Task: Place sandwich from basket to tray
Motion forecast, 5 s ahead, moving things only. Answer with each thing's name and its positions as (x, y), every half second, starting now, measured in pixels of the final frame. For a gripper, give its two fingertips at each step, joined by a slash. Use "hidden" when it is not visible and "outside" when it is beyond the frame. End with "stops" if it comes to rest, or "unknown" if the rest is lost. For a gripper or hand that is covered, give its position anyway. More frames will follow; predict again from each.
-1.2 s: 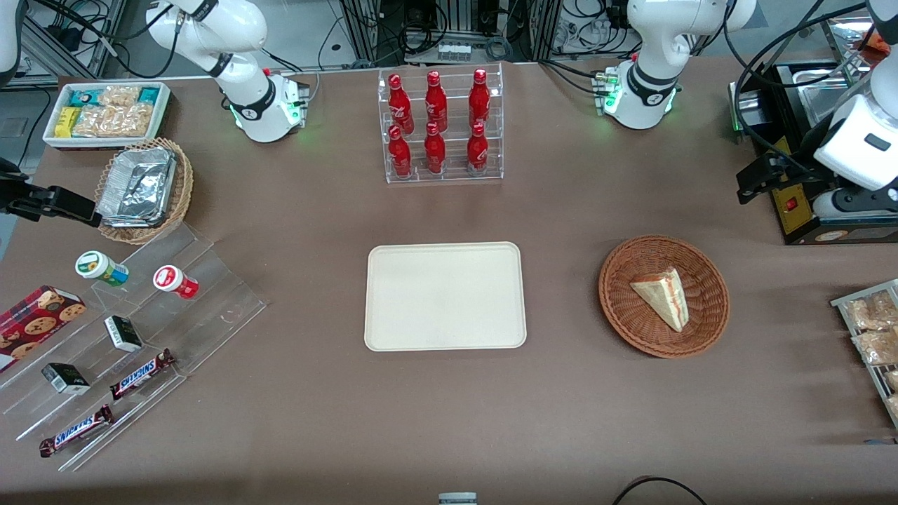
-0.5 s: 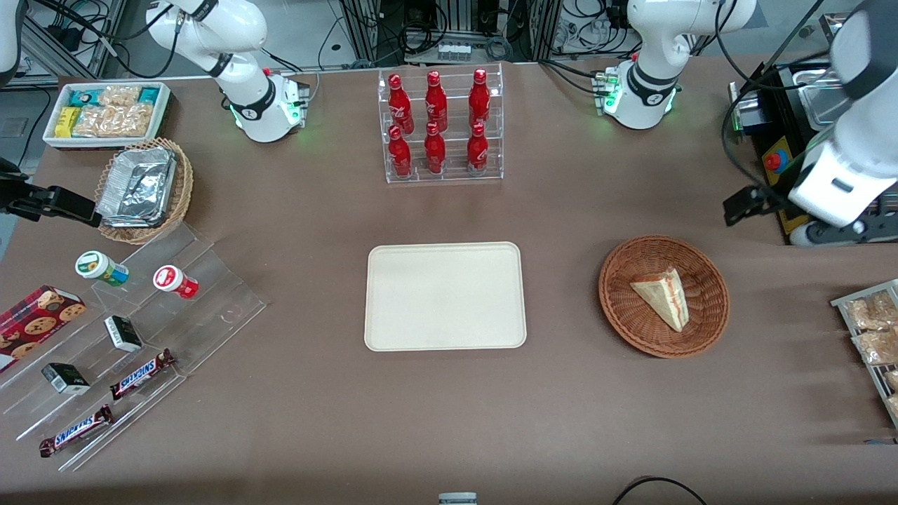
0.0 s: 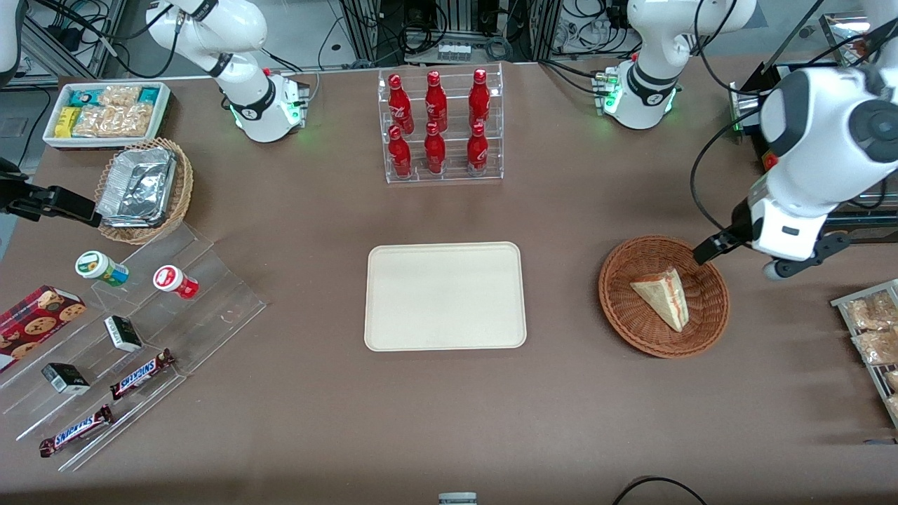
triangular sandwich: (664, 297) (664, 297) (664, 297) (664, 297) (661, 297) (650, 297) (582, 295) (513, 294) (478, 305) stops
gripper: (699, 261)/(738, 241) (676, 274)/(707, 251) (665, 286)/(694, 264) (650, 295)/(677, 273) (652, 291)/(663, 282) (647, 283)/(652, 279) (575, 270)/(582, 268) (507, 269)/(513, 269) (478, 283)/(484, 284) (474, 288)/(482, 289) (458, 289)/(492, 291)

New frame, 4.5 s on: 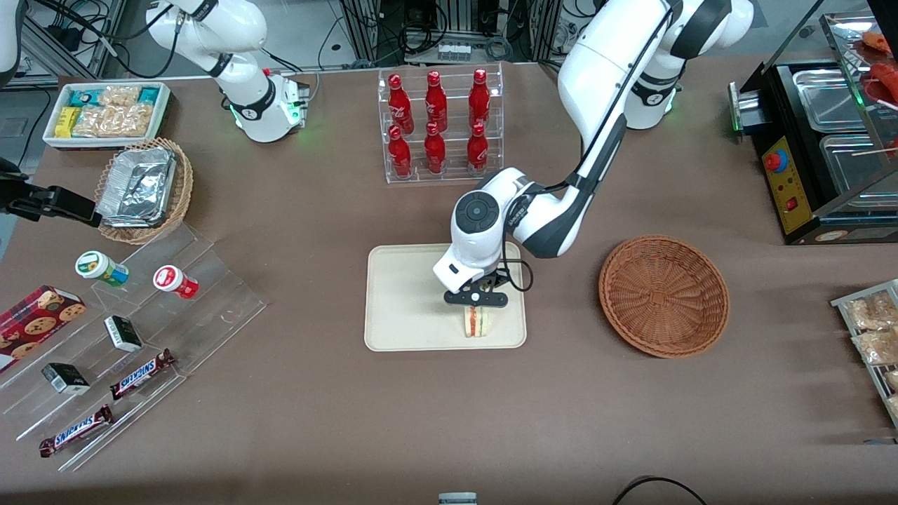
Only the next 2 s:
gripper: (473, 288)/(483, 289) (457, 290)/(493, 291) (489, 307)/(531, 305) (580, 319)/(625, 318) (644, 295)/(694, 291)

